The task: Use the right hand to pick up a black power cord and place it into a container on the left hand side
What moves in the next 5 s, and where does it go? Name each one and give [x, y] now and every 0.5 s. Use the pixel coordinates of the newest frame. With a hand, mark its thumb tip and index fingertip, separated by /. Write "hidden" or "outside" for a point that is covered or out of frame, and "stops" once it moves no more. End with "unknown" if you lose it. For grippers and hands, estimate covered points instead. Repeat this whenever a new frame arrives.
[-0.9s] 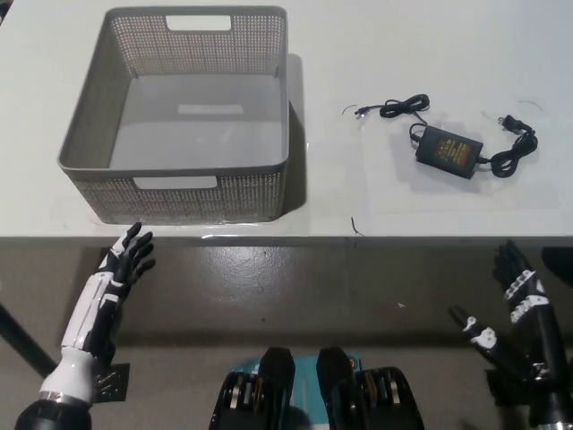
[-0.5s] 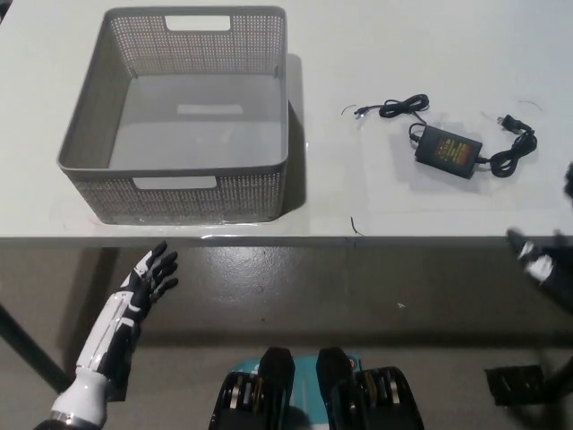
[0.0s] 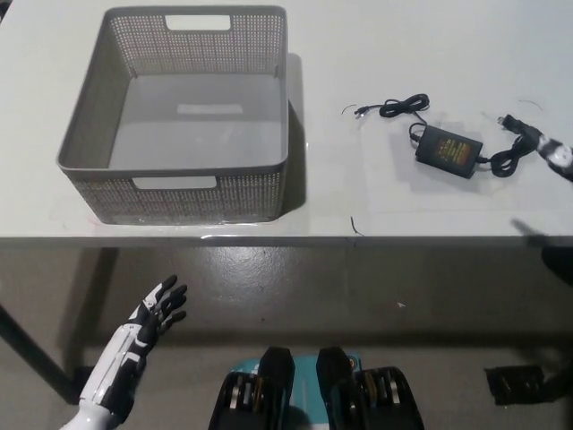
black power cord with adapter: [452, 144] [452, 144] [452, 144] [452, 144] [452, 144] [452, 144] [452, 144] [454, 140] [459, 114] [458, 59] [444, 16]
left hand: [154, 315]/[175, 277] [160, 323]/[180, 283] [164, 329]/[182, 288] [166, 328]/[184, 286] [167, 327]/[185, 284] [169, 326]/[187, 283] [171, 325]/[190, 282] [174, 323]/[192, 279] [180, 325]/[196, 280] [185, 327]/[199, 281] [188, 333]/[201, 286]
right hand: [517, 126]/[571, 45] [473, 89]/[509, 9] [461, 121]/[486, 55] [439, 139]/[458, 77] [423, 159]/[440, 101] [424, 177]/[443, 124] [433, 180]/[451, 132] [449, 166]/[458, 125] [453, 138]/[465, 88] [449, 76]/[466, 33] [437, 23]/[458, 0]

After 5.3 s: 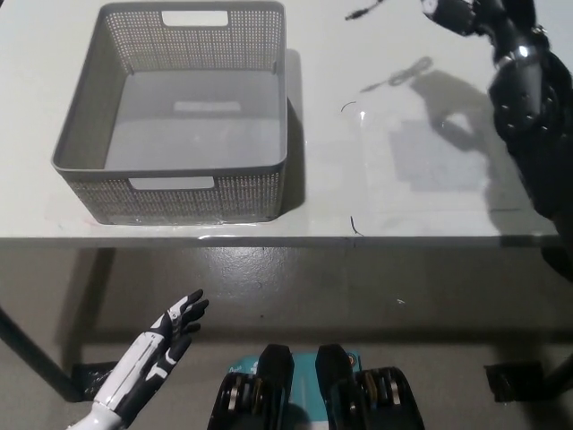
black power cord with adapter: [425, 0] [282, 0] [184, 0] [179, 48] [179, 117] [179, 163] stops
left hand: [188, 339]/[201, 292] [194, 344]/[207, 297] [206, 349]/[213, 300] [216, 343]/[223, 291] [231, 341]/[236, 286] [235, 343]/[239, 287] [231, 343]/[239, 290] [216, 336]/[227, 287] [175, 310]/[193, 268] [164, 309]/[191, 271] [167, 323]/[193, 286]
right hand: [424, 0]/[443, 0] [290, 0]/[309, 0] [185, 4]/[188, 0] [175, 60]/[172, 13] [174, 125]/[171, 59] [169, 124]/[193, 36] [217, 73]/[272, 0] [329, 132]/[395, 41] [419, 298]/[468, 209] [398, 371]/[439, 302] [369, 401]/[407, 339]

